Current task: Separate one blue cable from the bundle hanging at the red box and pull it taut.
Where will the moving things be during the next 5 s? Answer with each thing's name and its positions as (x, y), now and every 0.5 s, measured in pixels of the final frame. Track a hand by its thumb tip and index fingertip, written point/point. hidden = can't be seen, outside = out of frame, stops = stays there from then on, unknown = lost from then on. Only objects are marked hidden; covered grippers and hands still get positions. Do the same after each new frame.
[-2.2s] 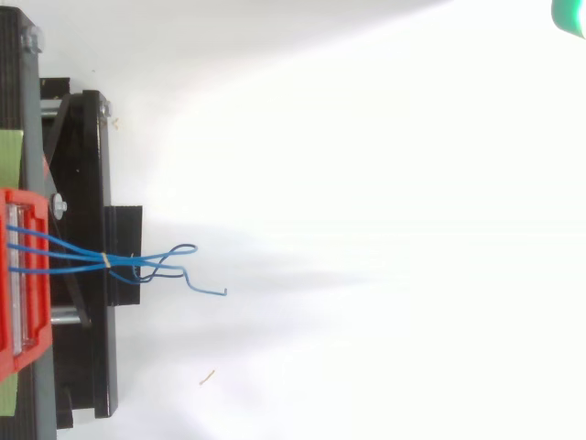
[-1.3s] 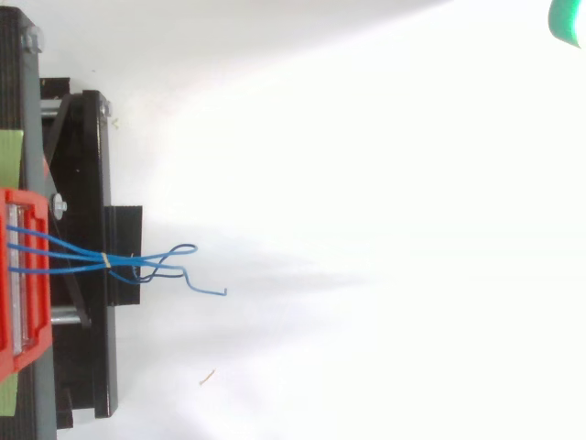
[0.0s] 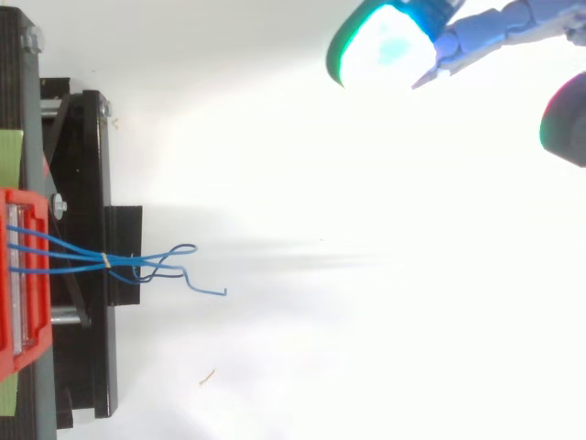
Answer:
blue cable: (119, 260) (119, 260) (119, 260) (119, 260) (119, 262) (120, 263) (121, 265) (121, 267) (123, 267) (132, 262) (144, 248)
blue cable: (117, 262) (117, 262) (117, 262) (117, 262) (117, 263) (118, 265) (119, 267) (120, 268) (122, 267) (129, 264) (140, 251)
blue cable: (115, 264) (115, 264) (115, 264) (115, 264) (115, 264) (115, 265) (115, 266) (117, 267) (120, 266) (128, 262) (139, 251)
small beige band: (106, 260) (106, 260) (106, 260) (106, 260) (106, 261) (106, 262) (106, 264) (107, 266) (109, 264) (118, 261) (125, 248)
five-fingered robot hand: (542, 134)/(346, 82) (405, 157)/(259, 105) (313, 205)/(202, 156) (233, 259)/(153, 214) (201, 293)/(127, 256) (181, 313)/(110, 280) (171, 325)/(102, 292) (165, 332)/(108, 301) (167, 329)/(121, 300) (174, 320)/(142, 297) (169, 294)/(153, 284)

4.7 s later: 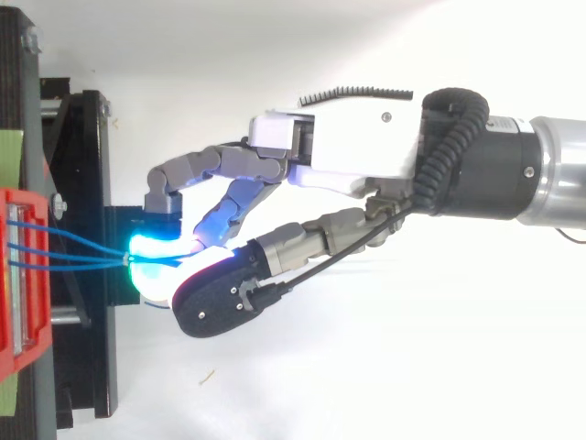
blue cable: (139, 259) (147, 240) (150, 236) (153, 232) (155, 243) stops
blue cable: (136, 261) (143, 244) (146, 240) (154, 234) (151, 258) (149, 265) (148, 266) (149, 261) (149, 264) (144, 267) (134, 273)
blue cable: (135, 260) (141, 244) (144, 241) (149, 232) (147, 239) (146, 245) (146, 249) (147, 244) (147, 247) (140, 265) (128, 282)
small beige band: (125, 259) (125, 241) (125, 237) (129, 232) (133, 241) (135, 245) (136, 246) (135, 241) (136, 240) (136, 243) hidden
five-fingered robot hand: (176, 310)/(154, 295) (165, 283)/(152, 277) (162, 273)/(153, 273) (164, 263)/(158, 272) (179, 297)/(162, 280) (177, 298)/(164, 281) (170, 288)/(165, 280) (175, 293)/(160, 270) (180, 300)/(161, 271) (167, 283)/(160, 274) (171, 293)/(161, 276)

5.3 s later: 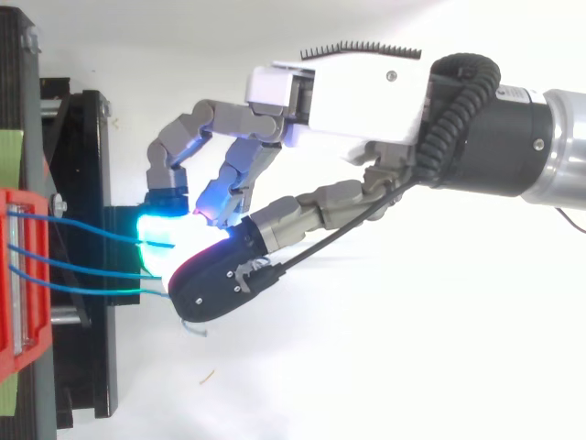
blue cable: (157, 245) (156, 246) (153, 246) (153, 247) (155, 247) (154, 242) (155, 243) (156, 241) (155, 240) (168, 244) (180, 250)
blue cable: (128, 276) (122, 279) (118, 281) stops
blue cable: (121, 292) (114, 290) (110, 289) stops
five-fingered robot hand: (173, 299)/(161, 277) (167, 291)/(157, 277) (159, 280)/(156, 276) (159, 281)/(154, 275) (165, 289)/(146, 271) (156, 276)/(141, 269) (154, 270)/(144, 270) (154, 271)/(149, 269) (155, 277)/(153, 269) (164, 279)/(161, 272) (172, 282)/(168, 275)

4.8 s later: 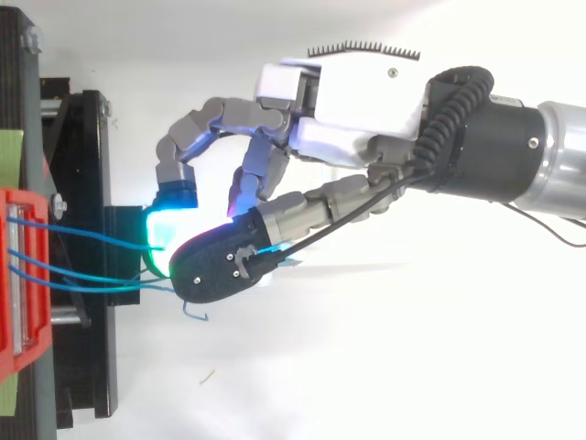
blue cable: (179, 247) (181, 254) (196, 269) stops
five-fingered robot hand: (172, 279)/(168, 273) (172, 286)/(168, 279) (207, 308)/(198, 287) (204, 310)/(195, 289) stops

